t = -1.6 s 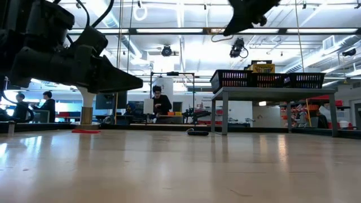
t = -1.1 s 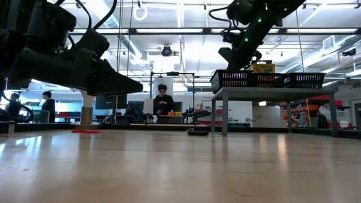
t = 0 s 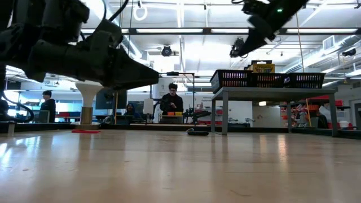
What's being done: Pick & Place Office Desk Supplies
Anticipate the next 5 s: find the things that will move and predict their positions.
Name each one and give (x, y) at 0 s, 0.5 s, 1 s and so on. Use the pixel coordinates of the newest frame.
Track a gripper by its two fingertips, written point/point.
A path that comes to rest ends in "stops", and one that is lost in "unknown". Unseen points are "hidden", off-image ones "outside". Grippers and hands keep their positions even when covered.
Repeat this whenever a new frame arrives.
red cable: (86, 131) (86, 131) (86, 131) (86, 131) (86, 131) (86, 131) (113, 119) (141, 106) (171, 107) (188, 112) (191, 113)
robot's left gripper: (157, 80)/(157, 76) (174, 74)/(177, 72) (143, 70)/(143, 70) (91, 111)/(94, 111) (82, 120)/(88, 121) (74, 128)/(81, 130) (77, 131)/(77, 131) (128, 102)/(129, 102) (179, 82)/(179, 82) (202, 87)/(202, 87) (202, 88)/(202, 88)
robot's right gripper: (237, 55)/(238, 55) (256, 59)/(256, 59) (263, 65)/(263, 66) (267, 75)/(266, 75) (267, 75)/(266, 75) (267, 75)/(266, 75) (267, 75)/(266, 76) (267, 75)/(266, 76) (267, 75)/(266, 76) (255, 81)/(254, 81) (212, 110)/(211, 112)

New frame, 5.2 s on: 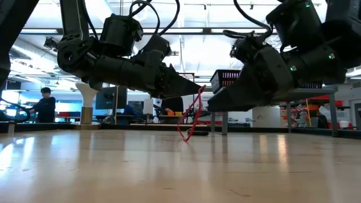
red cable: (191, 114) (192, 112) (193, 110) (195, 105) (205, 86) (215, 68) (223, 64) (229, 71) (229, 68) (231, 69) (233, 70)
robot's left gripper: (202, 89)/(202, 89) (202, 87)/(202, 87) (204, 79)/(204, 79) (196, 75)/(197, 74) (159, 71)/(158, 68) (153, 81)/(153, 79) stops
robot's right gripper: (209, 104)/(209, 109) (197, 89)/(201, 99) (186, 102)/(189, 106) (187, 99)/(187, 99) (191, 70)/(191, 71) (215, 28)/(215, 28) (222, 58)/(222, 58) (227, 69)/(229, 68) (229, 62)/(237, 64) (229, 63)/(239, 66) (233, 61)/(237, 55)

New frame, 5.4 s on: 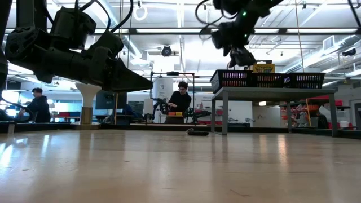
red cable: (231, 73) (230, 72) (230, 70) (228, 68) (226, 68) (225, 66) (224, 65) (223, 66) (222, 70) (221, 74) hidden
robot's left gripper: (152, 85)/(152, 83) (152, 87)/(152, 85) (152, 87)/(152, 85) (152, 86)/(152, 84) (152, 86)/(152, 84) (156, 83)/(157, 80) (201, 58)/(205, 55) (218, 60)/(220, 58) (215, 61)/(216, 61) (213, 70)/(216, 67) (202, 72)/(206, 69)
robot's right gripper: (229, 66)/(225, 55) (226, 63)/(223, 51) (226, 61)/(229, 62) (229, 63)/(237, 68) (225, 61)/(234, 66) (224, 59)/(236, 65) (223, 58)/(233, 64) (221, 57)/(231, 63) (219, 55)/(228, 62) (222, 56)/(232, 61) (227, 59)/(235, 62)

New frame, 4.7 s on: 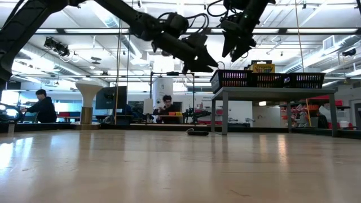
black coiled cable: (198, 133) (198, 133) (198, 133) (198, 133) (198, 133) (204, 133) (215, 132) (220, 119) (222, 112) (222, 113) (224, 118)
robot's left gripper: (213, 69)/(217, 64) (200, 74)/(203, 72) (184, 79)/(184, 78) (171, 101)/(171, 101) (190, 120)/(191, 121) (195, 135)/(196, 138) (200, 137)/(200, 137) (217, 125)/(217, 125) (218, 113)/(218, 113) (218, 113)/(218, 112) (208, 106)/(207, 103)
robot's right gripper: (223, 56)/(232, 61) (227, 59)/(234, 62) (231, 54)/(232, 55) (242, 56)/(242, 56) (256, 57)/(255, 58) (262, 59)/(261, 59) (270, 72)/(269, 73) (264, 123)/(255, 116) (229, 109)/(226, 97) (224, 106)/(223, 105) (224, 108)/(224, 107)

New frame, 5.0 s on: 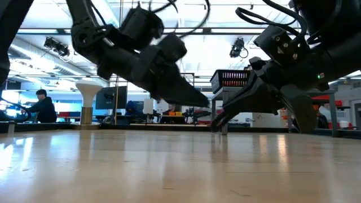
black coiled cable: (224, 118) (244, 60) (257, 25) hidden hidden hidden hidden hidden hidden hidden hidden
robot's left gripper: (208, 106)/(207, 103) (163, 78)/(163, 76) (153, 88)/(154, 87) (154, 90)/(155, 90) (154, 90)/(155, 90) (154, 91)/(155, 91) (154, 92)/(155, 92) (153, 94)/(155, 94) (153, 95)/(154, 94) stops
robot's right gripper: (224, 108)/(224, 107) (231, 72)/(231, 71) (268, 9)/(268, 9) (292, 41)/(293, 41) (287, 70)/(290, 69) (291, 69)/(299, 64) (317, 64)/(317, 64) outside outside outside outside

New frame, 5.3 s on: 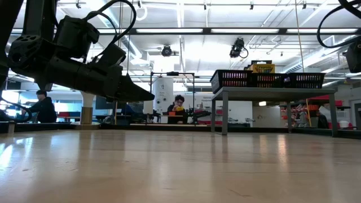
yellow and green crayon box: hidden hidden hidden hidden (313, 112) (316, 112) (318, 115) (310, 126) (304, 134) stops
robot's right gripper: outside outside outside (324, 66)/(324, 66) (308, 89)/(308, 89) (322, 91)/(319, 86) (325, 95)/(315, 83) (322, 65)/(313, 59) (294, 83)/(290, 83) (291, 111)/(288, 110) (293, 131)/(289, 128)

